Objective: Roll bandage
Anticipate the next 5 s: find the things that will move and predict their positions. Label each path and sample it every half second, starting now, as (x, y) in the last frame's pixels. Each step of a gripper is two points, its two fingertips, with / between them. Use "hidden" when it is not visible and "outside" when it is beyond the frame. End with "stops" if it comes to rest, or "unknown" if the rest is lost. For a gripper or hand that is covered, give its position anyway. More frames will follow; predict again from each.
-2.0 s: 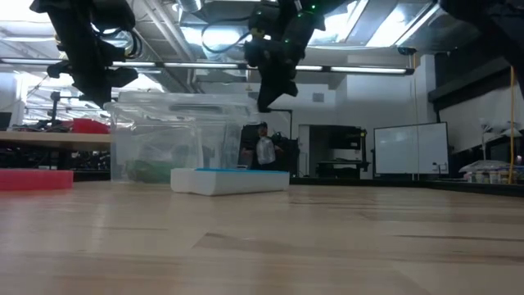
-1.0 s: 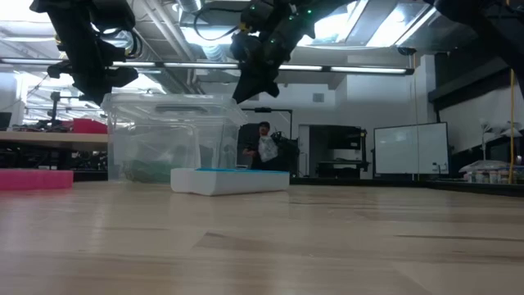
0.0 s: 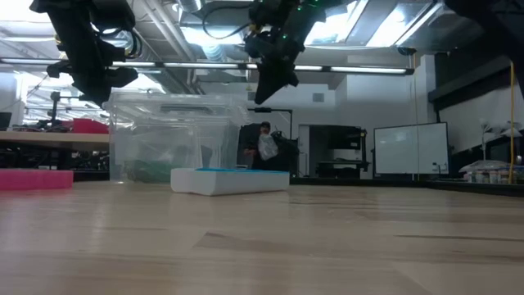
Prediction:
clear plastic bin lid: (177, 103) (169, 105) (165, 106) stops
robot's left gripper: (107, 109)/(107, 109) (107, 109)/(107, 109) (107, 109)/(107, 109) (117, 81)/(117, 81) (79, 33)/(79, 33) (42, 5)/(42, 5) (106, 9)/(106, 9) (128, 43)/(128, 43) stops
robot's right gripper: (257, 102)/(257, 102) (249, 113)/(249, 113) (237, 117)/(237, 117) (246, 91)/(246, 91) (288, 28)/(288, 28) (304, 12)/(304, 12) (311, 38)/(311, 38) (317, 60)/(317, 60) (320, 87)/(320, 87) (351, 60)/(351, 61) (383, 74)/(383, 74)

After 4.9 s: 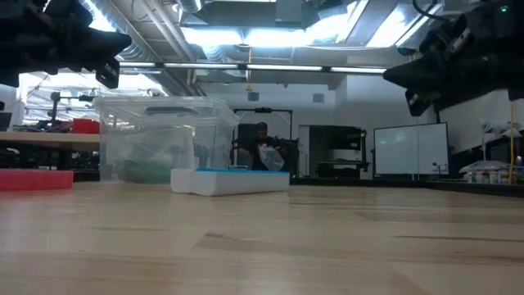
robot's left gripper: (130, 43)/(130, 43) (131, 44)/(131, 44) (131, 44)/(131, 44) (131, 47)/(131, 47) (130, 63)/(130, 63) (129, 67)/(129, 67) (99, 48)/(99, 48) (83, 39)/(83, 39) (73, 34)/(73, 34) (59, 27)/(59, 27) (86, 34)/(86, 34)
robot's right gripper: (380, 71)/(380, 71) (389, 96)/(389, 96) (397, 125)/(397, 125) (398, 127)/(398, 127) (397, 129)/(397, 129) (397, 129)/(397, 129) (400, 126)/(400, 126) (412, 120)/(412, 121) (422, 117)/(422, 117) stops

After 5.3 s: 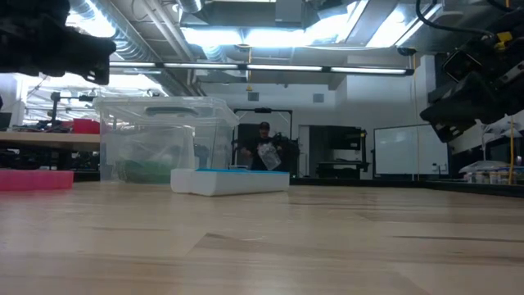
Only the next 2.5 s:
robot's left gripper: (113, 49)/(113, 49) (123, 58)/(123, 58) stops
robot's right gripper: (422, 117)/(422, 117) (422, 117)/(422, 117) (422, 117)/(422, 117) (422, 115)/(422, 115) (432, 54)/(432, 54) (429, 53)/(428, 53)

